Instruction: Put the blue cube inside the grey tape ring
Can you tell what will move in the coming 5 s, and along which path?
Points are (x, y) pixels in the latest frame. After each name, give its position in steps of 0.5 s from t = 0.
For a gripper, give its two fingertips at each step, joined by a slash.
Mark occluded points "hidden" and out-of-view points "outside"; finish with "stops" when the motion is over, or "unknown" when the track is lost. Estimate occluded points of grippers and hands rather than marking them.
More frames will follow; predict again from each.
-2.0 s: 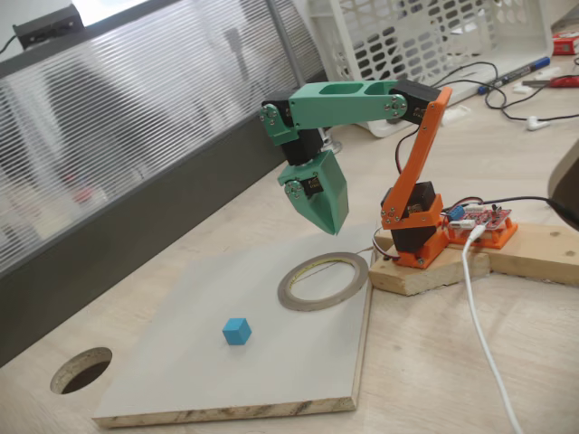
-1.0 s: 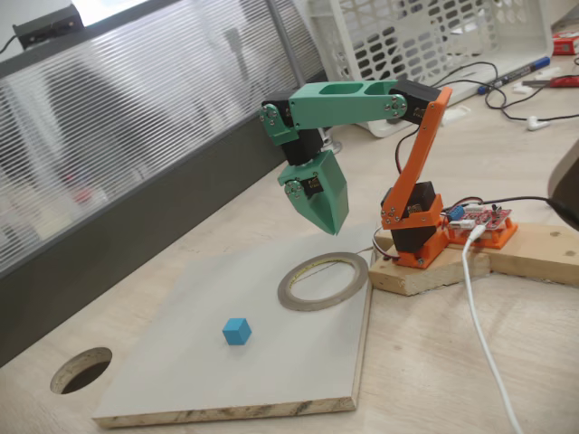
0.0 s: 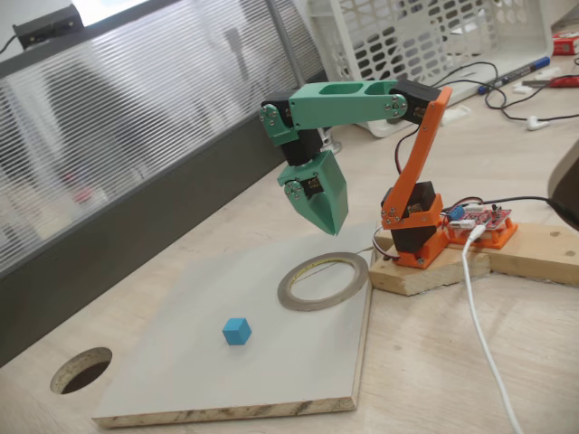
gripper: (348, 241)/(348, 240) (353, 264)/(352, 263) (322, 281)/(321, 280) (255, 305)/(255, 304) (246, 311)/(246, 309) (267, 296)/(262, 264) (262, 289)/(256, 248) (262, 290)/(256, 250) (258, 315)/(253, 271) (270, 327)/(263, 281) (270, 327)/(263, 281)

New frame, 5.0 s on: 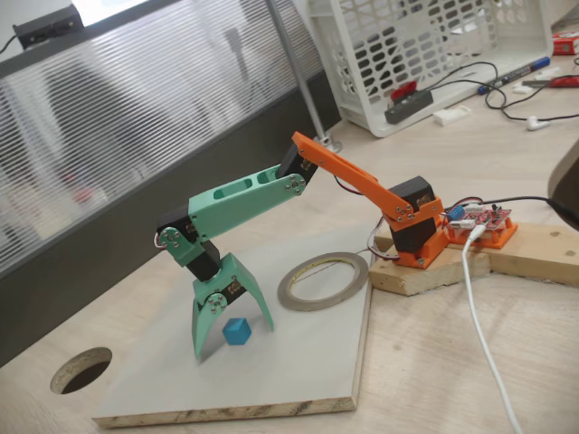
blue cube: (237, 331) (229, 324) (221, 317) (218, 298) (219, 271) (219, 244) (251, 242) (292, 246) (324, 249) stops
gripper: (270, 327)/(263, 281) (272, 333)/(265, 293) (243, 360)/(243, 354) (242, 360)/(242, 357) (207, 318)/(208, 316) (222, 292)/(223, 290) (253, 264)/(255, 262) (341, 269)/(342, 266) (339, 287)/(340, 285) stops

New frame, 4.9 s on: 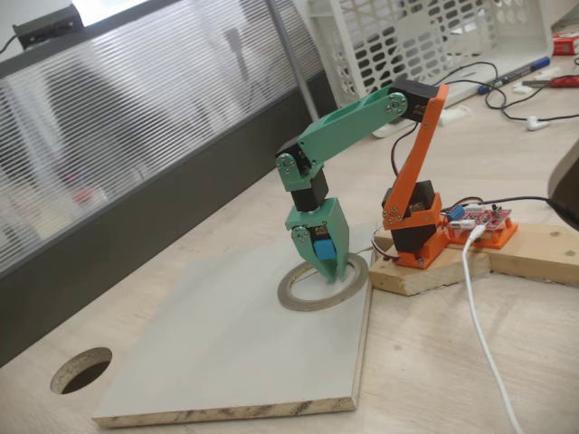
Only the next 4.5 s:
blue cube: (324, 249) (324, 266) (324, 273) stops
gripper: (339, 287)/(340, 285) (340, 287)/(352, 262) (347, 283)/(361, 252) (338, 251)/(353, 221) (332, 244)/(348, 216) (322, 243)/(328, 235) (309, 235)/(310, 235) (319, 233)/(320, 233) stops

